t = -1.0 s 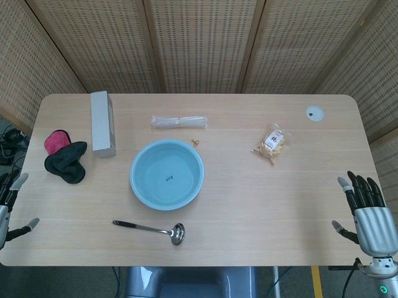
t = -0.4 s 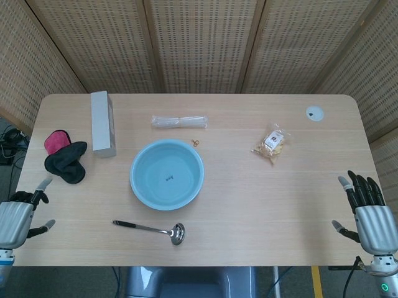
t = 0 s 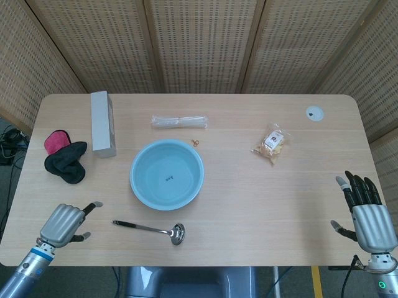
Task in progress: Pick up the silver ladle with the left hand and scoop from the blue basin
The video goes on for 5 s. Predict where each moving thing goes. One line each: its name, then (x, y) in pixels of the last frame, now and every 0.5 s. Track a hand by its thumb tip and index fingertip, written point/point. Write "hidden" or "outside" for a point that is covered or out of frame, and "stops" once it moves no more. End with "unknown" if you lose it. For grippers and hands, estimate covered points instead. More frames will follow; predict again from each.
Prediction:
silver ladle with black handle: (153, 230) (153, 230) (153, 230) (153, 230) (153, 230) (149, 240) (148, 236) (144, 233) (145, 218) (147, 180) (152, 167)
left robot hand: (90, 233)/(101, 204) (116, 235)/(126, 216) (125, 230)/(132, 219) (132, 229)/(137, 222) (132, 230)/(138, 222) (132, 230)/(137, 223) (130, 227)/(134, 221) (126, 223)/(131, 217) (127, 207)/(132, 199) (127, 169)/(131, 163) (131, 158)/(136, 153)
right robot hand: (331, 221)/(337, 177) (332, 220)/(338, 176) (331, 220)/(336, 176) (332, 220)/(338, 176) (333, 220)/(338, 176) (332, 220)/(338, 176) (331, 220)/(337, 176) (331, 220)/(337, 176) (332, 220)/(338, 176) (334, 218)/(340, 174) (336, 216)/(344, 171)

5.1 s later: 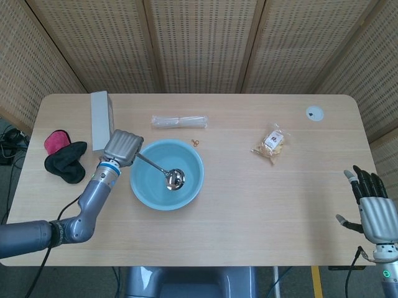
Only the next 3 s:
silver ladle with black handle: (153, 165) (156, 165) (157, 167) (158, 167) (156, 164) (149, 160) (147, 159)
left robot hand: (132, 158)/(137, 152) (139, 159)/(144, 153) (141, 161)/(146, 156) (141, 161)/(145, 155) (137, 157)/(142, 152) (129, 152)/(134, 147) (127, 151)/(132, 145)

